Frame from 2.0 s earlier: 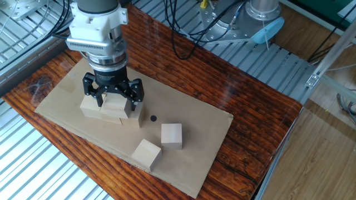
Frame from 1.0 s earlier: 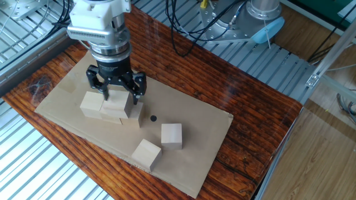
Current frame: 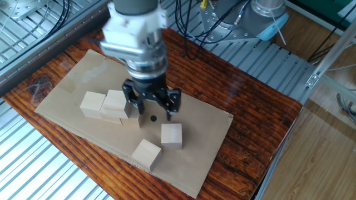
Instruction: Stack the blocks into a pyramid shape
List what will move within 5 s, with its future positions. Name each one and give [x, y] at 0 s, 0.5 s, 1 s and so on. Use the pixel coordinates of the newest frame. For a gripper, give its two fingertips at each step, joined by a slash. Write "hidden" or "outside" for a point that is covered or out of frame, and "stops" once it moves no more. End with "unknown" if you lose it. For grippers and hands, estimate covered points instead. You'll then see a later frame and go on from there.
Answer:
wooden cube: [171, 136] [171, 136] [171, 136] [171, 136] [173, 137] [169, 127] [164, 116] [153, 102] [144, 100] [142, 93] [133, 80]
gripper: [168, 117]/[143, 111] [177, 123]/[151, 121] [180, 127]/[154, 126] [187, 131]/[158, 131] [182, 137]/[167, 137] [173, 130]/[169, 129] [167, 114]/[166, 114] [157, 98]/[156, 98] [145, 100]/[145, 100] [145, 91]/[145, 91] [134, 77]/[134, 77]

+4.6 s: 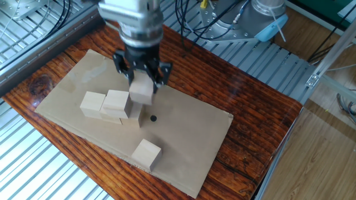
wooden cube: [142, 89] [131, 77] [116, 74] [98, 76] [86, 78] [83, 85] [85, 88] [88, 89] [90, 91] [92, 92] [93, 93]
gripper: [144, 89]/[144, 89] [132, 76]/[132, 76] [113, 73]/[113, 73] [98, 75]/[97, 75] [86, 81]/[86, 80] [85, 86]/[85, 86] [87, 89]/[87, 89] [91, 91]/[90, 91] [92, 91]/[92, 91] [94, 92]/[93, 92] [96, 94]/[95, 94]

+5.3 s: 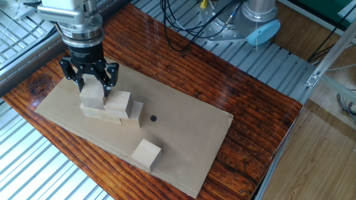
gripper: [96, 94]/[96, 94] [96, 94]/[96, 94] [98, 94]/[97, 94] [99, 94]/[98, 94] [99, 95]/[97, 95] [102, 95]/[96, 94] [104, 95]/[94, 93] [106, 94]/[93, 92] [108, 93]/[91, 91] [112, 92]/[85, 88] [112, 92]/[86, 89]

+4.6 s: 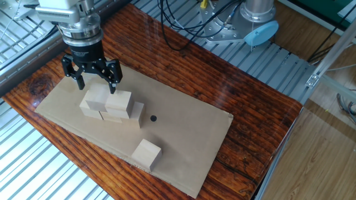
gripper: [112, 92]/[85, 88] [112, 91]/[87, 88] [117, 89]/[93, 85] [118, 106]/[96, 97] [122, 127]/[102, 114] [123, 129]/[104, 117] [123, 132]/[104, 120] [126, 152]/[107, 139] [142, 157]/[115, 142] [151, 158]/[126, 144] [154, 157]/[132, 144]

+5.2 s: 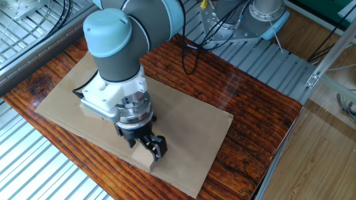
wooden cube: [147, 155] [147, 155] [146, 155] [145, 155] [142, 149] [132, 132] [122, 118] [115, 107] [107, 101] [105, 96] [103, 90]
gripper: [157, 158]/[135, 146] [157, 162]/[136, 149] [154, 164]/[136, 153] [149, 162]/[138, 155] [146, 156]/[138, 151] [136, 138]/[128, 133] [126, 120]/[117, 117] [121, 111]/[113, 108] [113, 105]/[105, 102] [109, 99]/[101, 97] [108, 93]/[100, 91]

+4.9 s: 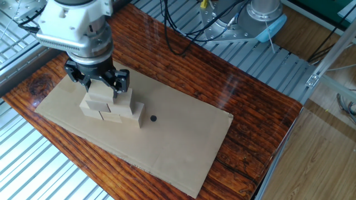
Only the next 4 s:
gripper: [108, 94]/[100, 92] [108, 91]/[100, 90] [108, 91]/[98, 90] [110, 92]/[97, 90] [116, 93]/[94, 89] [119, 93]/[89, 88] [119, 92]/[87, 88] [117, 89]/[90, 85] [106, 89]/[98, 87]

